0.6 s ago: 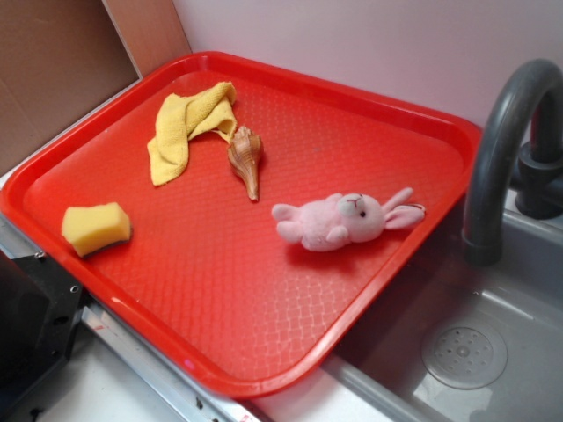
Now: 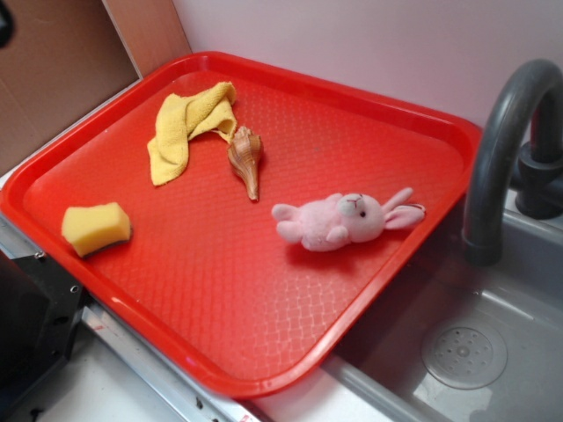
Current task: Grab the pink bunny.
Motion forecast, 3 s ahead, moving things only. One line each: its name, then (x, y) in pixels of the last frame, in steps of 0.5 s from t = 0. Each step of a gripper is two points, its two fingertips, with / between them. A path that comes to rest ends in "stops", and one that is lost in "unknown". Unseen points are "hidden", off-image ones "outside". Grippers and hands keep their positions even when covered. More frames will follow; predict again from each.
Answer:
pink plush bunny: (343, 221) (343, 221) (343, 221) (343, 221) (347, 218) (356, 210) (362, 206)
black robot gripper: outside (145, 97)/(46, 14) (253, 165)/(176, 86) (297, 227)/(239, 150) (329, 264)/(284, 191) (341, 263)/(302, 198) (348, 263)/(313, 202)

